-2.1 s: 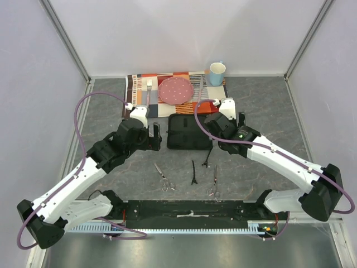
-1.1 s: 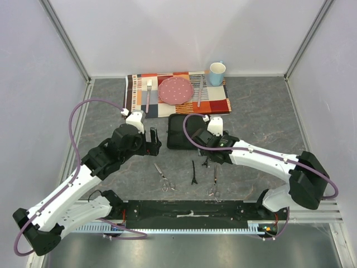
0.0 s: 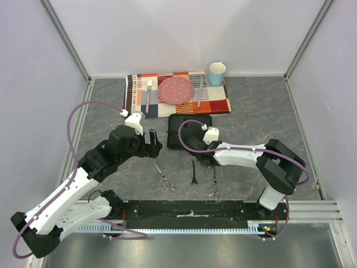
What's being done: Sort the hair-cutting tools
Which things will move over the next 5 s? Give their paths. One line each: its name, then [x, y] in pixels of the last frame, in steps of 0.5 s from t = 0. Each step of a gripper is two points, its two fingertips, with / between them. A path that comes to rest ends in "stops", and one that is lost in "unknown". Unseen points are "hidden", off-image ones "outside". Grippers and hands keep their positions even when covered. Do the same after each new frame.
black zippered tool case: [190, 132] [190, 132] [190, 132] [190, 132] [190, 132] [190, 132] [191, 135] [189, 139] [188, 142] stops
robot's left gripper: [142, 142]/[162, 145] [143, 141]/[163, 143] [153, 127]/[171, 126] [163, 127]/[178, 128] [162, 124]/[175, 126] [172, 123]/[175, 124] [172, 128]/[172, 128] [169, 134]/[169, 134] stops
robot's right gripper: [205, 157]/[207, 158] [209, 161]/[209, 161] [209, 148]/[209, 148] [209, 140]/[209, 140] [206, 141]/[206, 141] [206, 145]/[206, 145] [206, 142]/[206, 142] [203, 140]/[203, 140] [200, 137]/[200, 137] [195, 136]/[195, 136] [186, 136]/[186, 136]

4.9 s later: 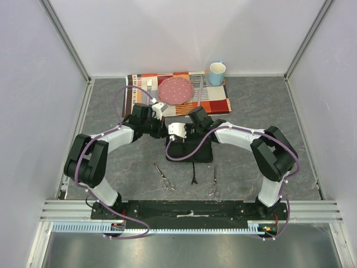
black zippered tool case: [189, 143] [189, 144] [189, 141] [188, 137] [181, 133] [174, 131] [172, 131] [170, 131] [173, 132] [175, 135] [175, 136]
black hair clip: hidden hidden hidden [178, 128] [170, 127] [165, 125] [163, 125] [161, 126] [164, 127] [165, 132] [165, 133]
robot's left gripper: [170, 135]/[170, 135] [170, 135]/[170, 135] [171, 135]/[171, 135] [167, 130]/[167, 130] [160, 133]/[160, 133] [154, 133]/[154, 133] [151, 134]/[151, 134] [149, 134]/[149, 134] [153, 140]/[155, 139] [152, 142]/[163, 138] [154, 110]/[167, 111]
robot's right gripper: [187, 136]/[187, 136] [186, 137]/[186, 136] [186, 136]/[187, 125] [193, 134]/[209, 121] [192, 148]/[212, 142] [188, 159]/[199, 156] [190, 169]/[200, 168] [193, 173]/[193, 173] [196, 176]/[196, 176] [197, 166]/[197, 166] [197, 162]/[197, 162]

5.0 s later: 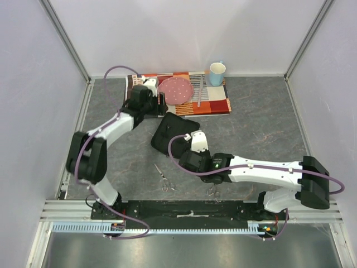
black zippered tool case: [175, 136] [175, 136] [176, 137] [176, 140] [176, 145] stops
black hair clip: [165, 133] [165, 134] [166, 134] [166, 138] [166, 144] [165, 148] stops
black hair clip: hidden hidden hidden hidden hidden [187, 164] [185, 164] [183, 162] [179, 164] [174, 163] [172, 158]
robot's left gripper: [156, 107]/[168, 108] [167, 102]/[175, 104] [169, 113]/[176, 115] [172, 118]/[172, 118] [166, 125]/[166, 125] [157, 132]/[157, 132] stops
robot's right gripper: [198, 162]/[198, 162] [202, 164]/[202, 164] [200, 166]/[200, 166] [200, 167]/[200, 167] [194, 166]/[194, 166] [186, 163]/[186, 163] [183, 165]/[183, 165] [181, 164]/[181, 164] [177, 166]/[177, 166] [173, 164]/[173, 164] [170, 157]/[170, 157]

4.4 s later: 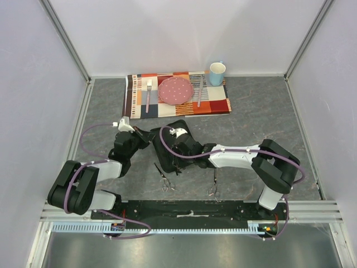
black zippered tool case: [173, 146] [174, 145] [175, 145] [176, 146] [178, 148] [177, 148] [177, 147] [177, 147] [178, 146] [180, 146] [182, 146]
black hair clip: [164, 150] [165, 149] [165, 149] [167, 150] [168, 152] [168, 151] [167, 150] [167, 150] [168, 149] [170, 148] [172, 147]
black hair clip: [174, 164] [172, 159] [170, 155] [170, 149] [172, 144] hidden hidden hidden hidden hidden hidden
robot's left gripper: [155, 133]/[155, 133] [155, 134]/[155, 134] [155, 132]/[155, 132] [155, 131]/[155, 131] [158, 134]/[158, 133] [158, 133]/[158, 133] [158, 133]/[158, 133] [158, 132]/[158, 132] [158, 132]/[158, 132] [159, 130]/[159, 130] [173, 122]/[173, 122]
robot's right gripper: [174, 164]/[174, 164] [170, 159]/[170, 159] [169, 153]/[169, 153] [168, 153]/[172, 151] [171, 148]/[175, 146] [177, 162]/[177, 162] [177, 167]/[177, 167] [175, 167]/[175, 167] [172, 161]/[172, 161] [178, 157]/[181, 156] [199, 154]/[208, 151]

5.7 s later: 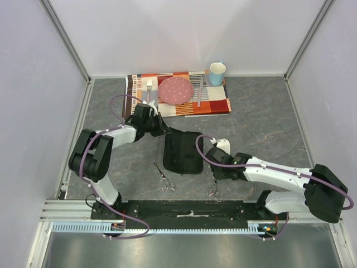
black zippered tool case: [183, 151] [182, 151] [181, 152] [180, 152] [180, 154] [179, 156] stops
black hair clip: [173, 153] [172, 153] [171, 153] [170, 154] [170, 156] [170, 159] stops
silver scissors: [215, 184] [215, 184] [215, 184] [209, 176] [199, 170] [195, 180] [195, 181] [193, 177] [189, 169] [186, 166] [185, 164]
robot's left gripper: [171, 132]/[171, 132] [168, 132]/[168, 132] [166, 132]/[166, 132] [164, 133]/[164, 133] [164, 136]/[164, 136] [162, 138]/[162, 138] [161, 140]/[161, 140] [160, 141]/[160, 141] stops
robot's right gripper: [213, 175]/[223, 174] [210, 180]/[219, 180] [215, 180]/[218, 181] [216, 175]/[216, 175] [197, 167]/[197, 167] [193, 177]/[193, 177] [193, 178]/[193, 178] [191, 174]/[191, 174] [185, 160]/[185, 160] [182, 157]/[187, 154] [185, 165]/[191, 163]

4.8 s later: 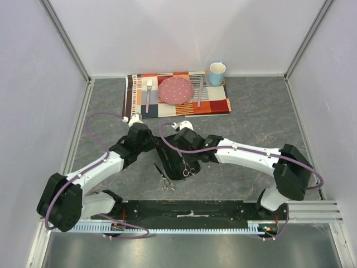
black zippered tool case: [177, 157] [177, 157] [177, 157] [177, 157] [177, 157] [177, 156] [181, 154] [188, 152] [194, 150] [195, 148] [196, 147]
black hair clip: [168, 160] [168, 160] [168, 160] [168, 160] [168, 160] [168, 160] [172, 157] [178, 152] [184, 147] [186, 144] [187, 143]
silver scissors: [185, 164] [185, 164] [185, 164] hidden hidden hidden hidden hidden [201, 153] stops
robot's left gripper: [158, 140]/[158, 140] [157, 141]/[157, 141] [157, 141]/[157, 141] [157, 141]/[157, 141] [157, 141]/[157, 141] [157, 141]/[157, 141] [169, 140]/[169, 140] [194, 124]/[194, 124] [201, 125]/[203, 128] [180, 106]/[194, 113] [156, 147]/[173, 145]
robot's right gripper: [184, 158]/[189, 156] [187, 171]/[192, 169] [188, 173]/[193, 171] [187, 172]/[191, 171] [186, 168]/[188, 167] [182, 163]/[185, 162] [188, 154]/[200, 151] [202, 154]/[216, 149] [202, 156]/[216, 151] [201, 156]/[216, 151] [209, 149]/[224, 146]

